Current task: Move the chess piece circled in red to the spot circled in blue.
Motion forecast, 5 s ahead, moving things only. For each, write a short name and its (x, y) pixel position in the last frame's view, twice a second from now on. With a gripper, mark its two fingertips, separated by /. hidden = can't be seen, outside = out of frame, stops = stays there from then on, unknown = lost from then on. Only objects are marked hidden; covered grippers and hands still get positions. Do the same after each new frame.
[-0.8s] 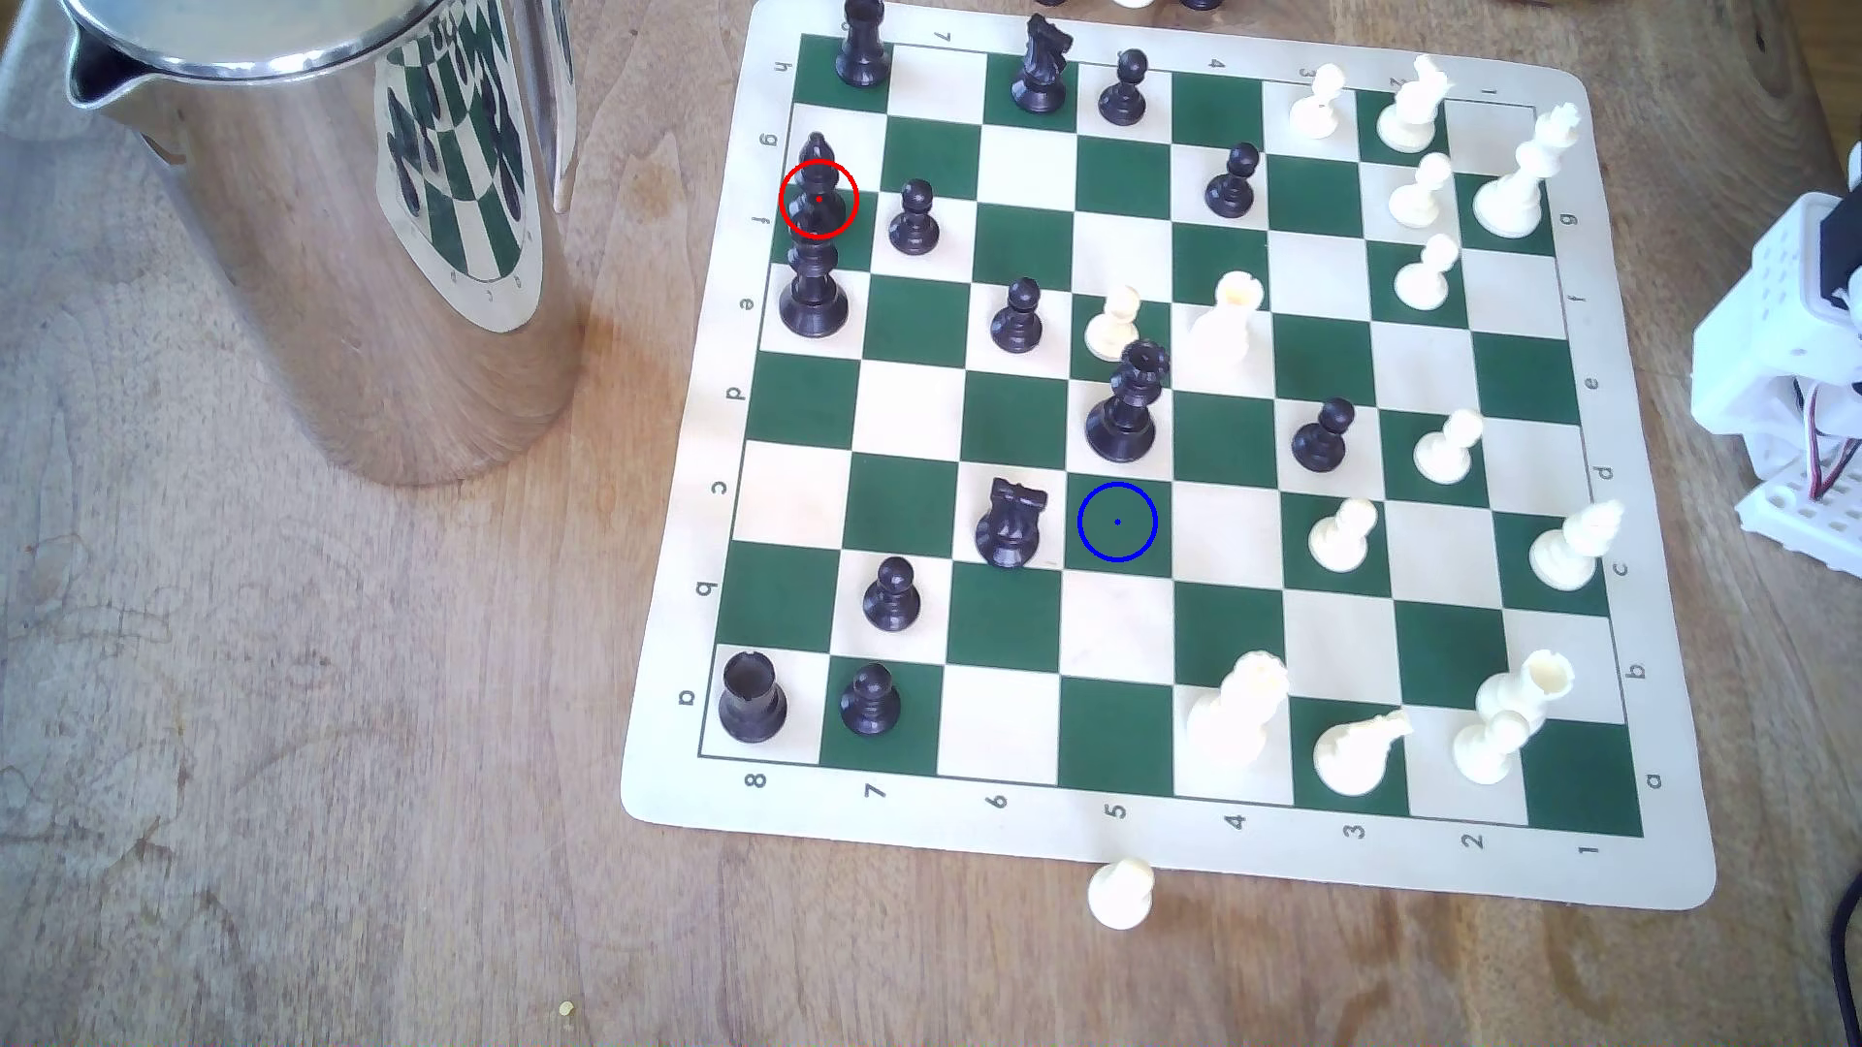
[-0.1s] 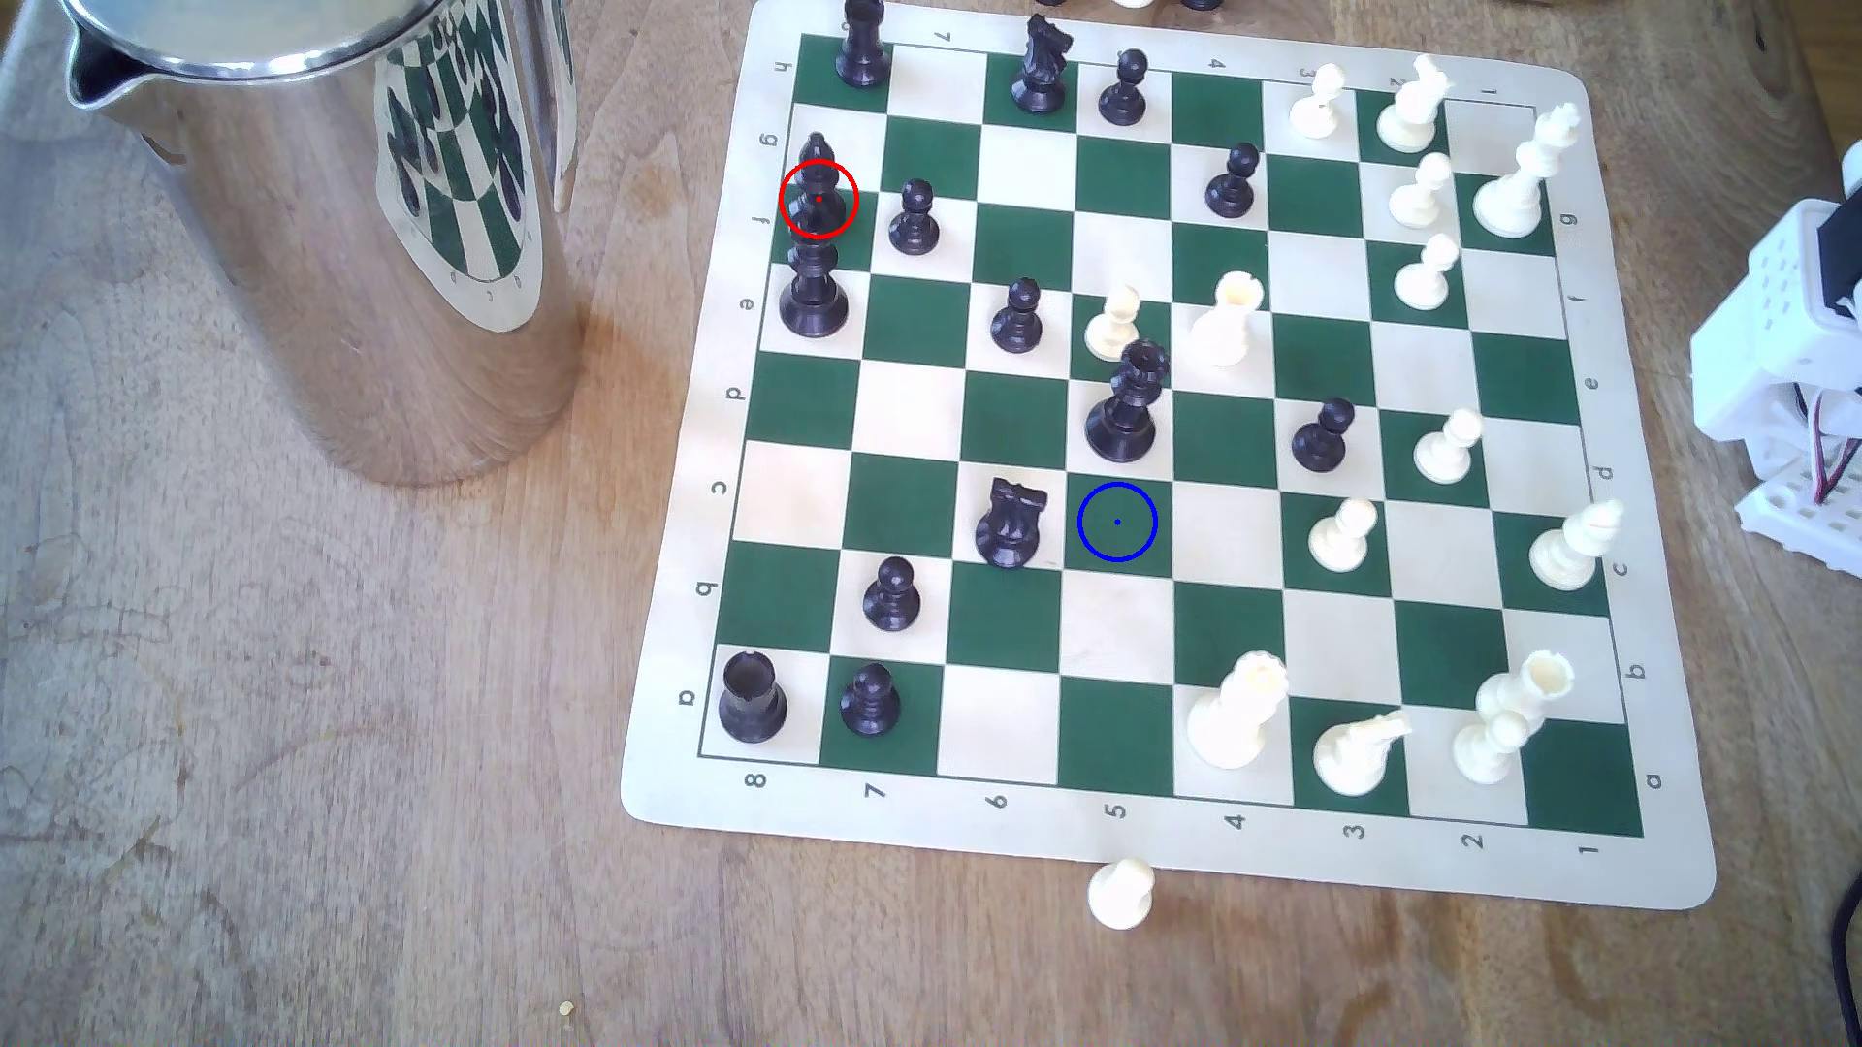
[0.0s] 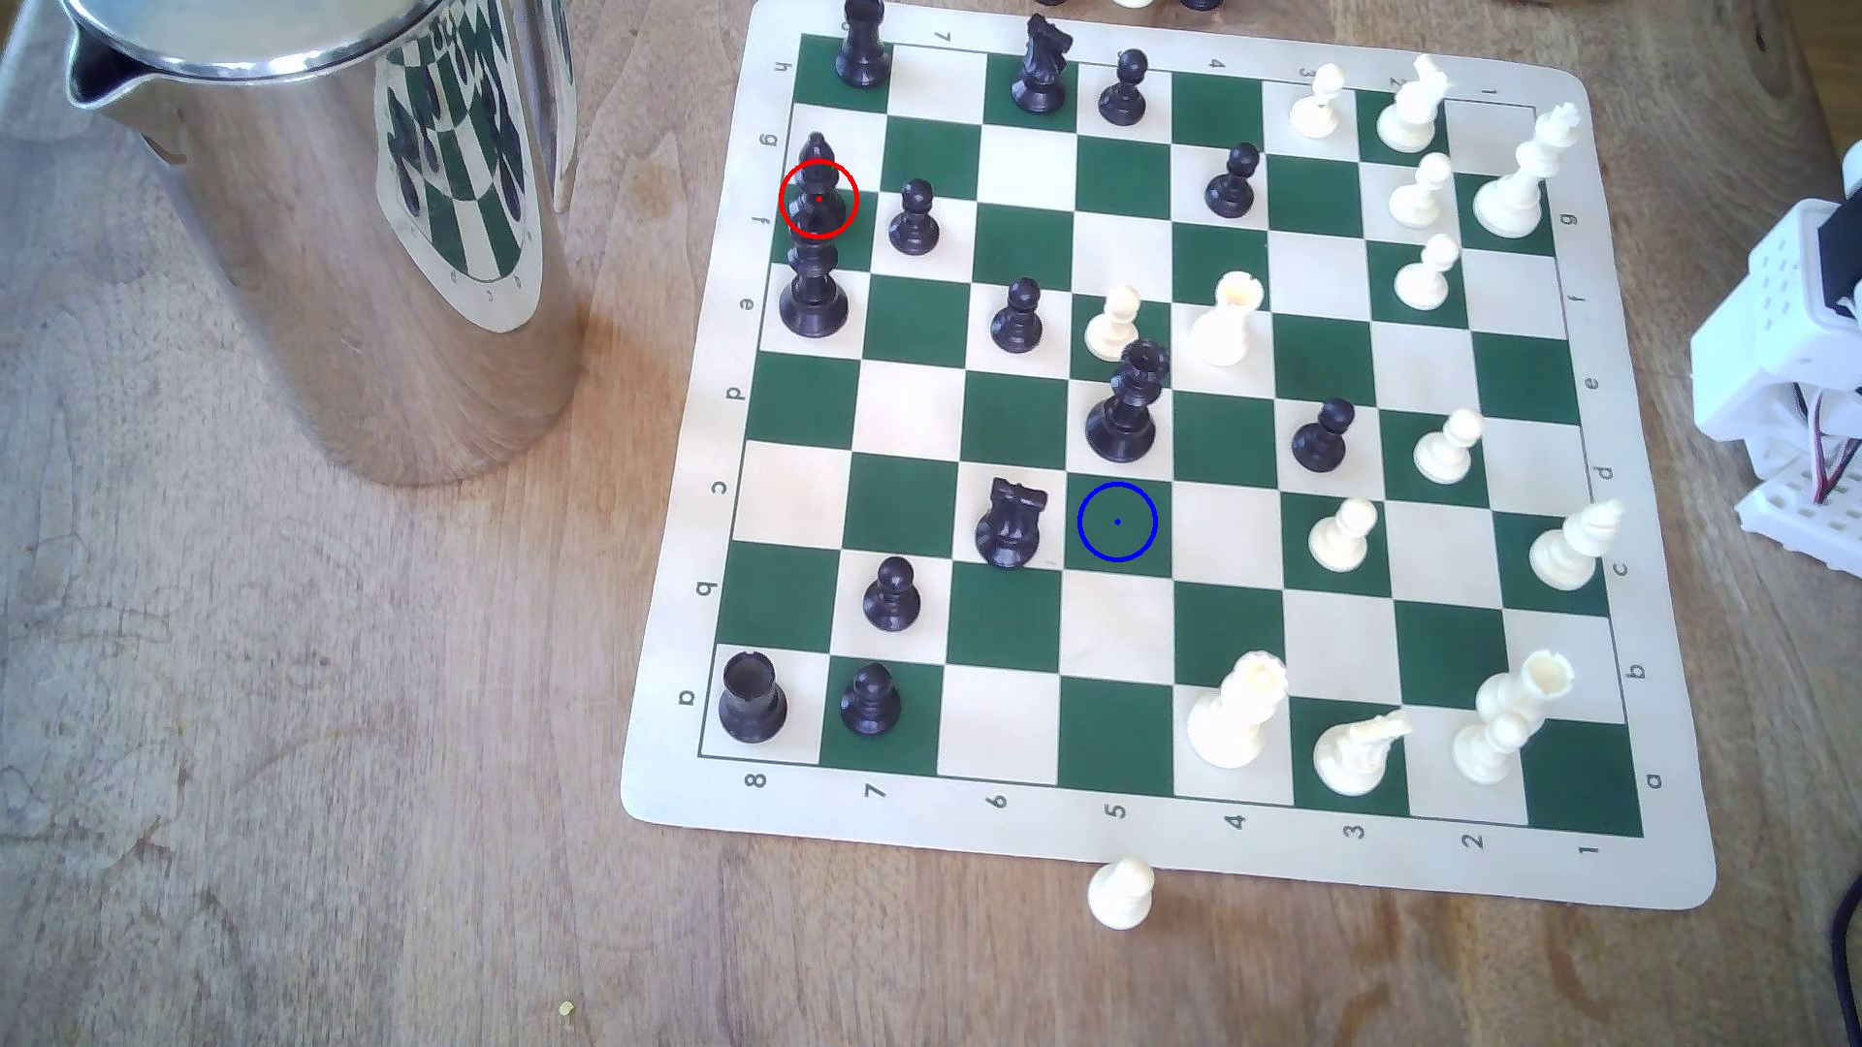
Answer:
gripper: outside outside (1309, 59)/(1308, 85) (1120, 88)/(1111, 138) (952, 88)/(930, 140) (862, 121)/(839, 171) (835, 111)/(812, 155) (836, 143)/(812, 186) (814, 147)/(790, 191) (812, 151)/(790, 191) (813, 165)/(794, 201)

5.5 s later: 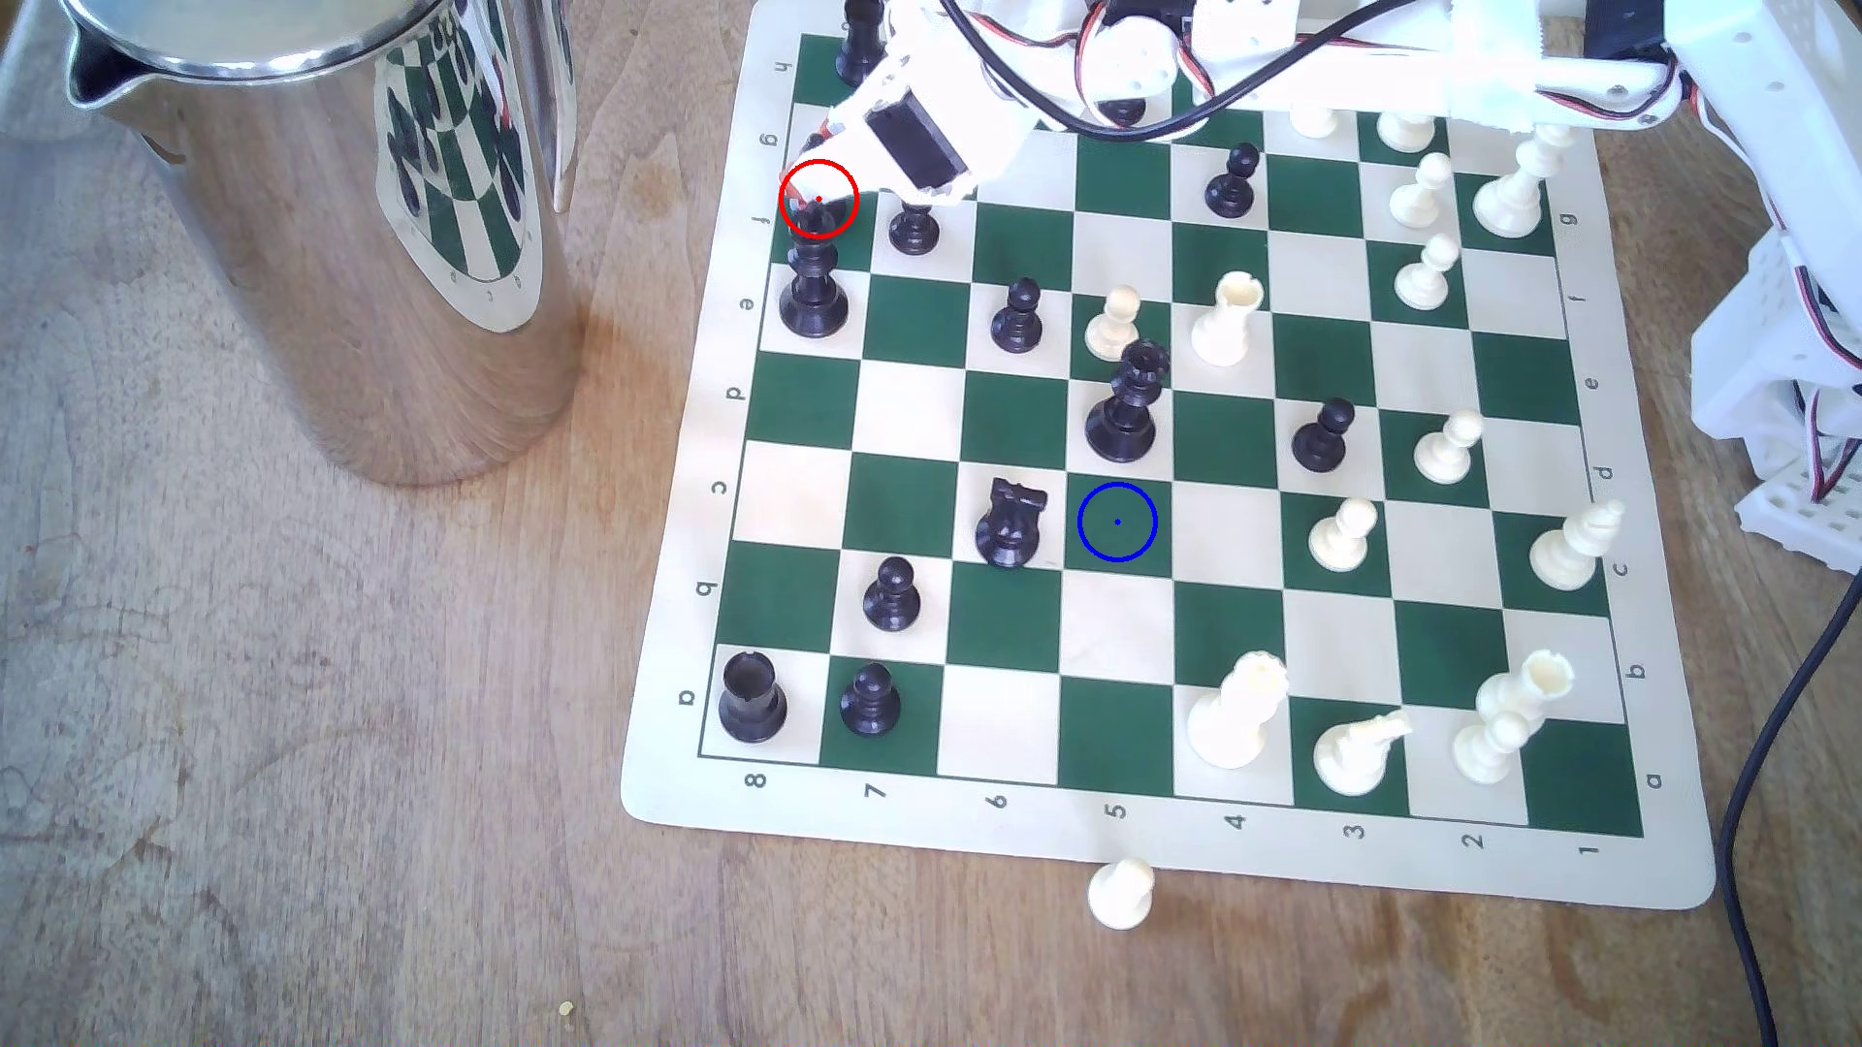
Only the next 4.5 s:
black chess bishop: (820, 186) (863, 109) (905, 32) (1072, 227) (1239, 422) (1240, 512) (1150, 512) (1119, 507) stops
gripper: (803, 155)/(794, 172) (810, 136)/(801, 152) outside (1113, 92)/(1113, 116) (1305, 380)/(1314, 406) (1203, 508)/(1210, 533) (1117, 502)/(1120, 525) (1084, 470)/(1086, 493) (1083, 480)/(1085, 507) (1098, 486)/(1104, 545)

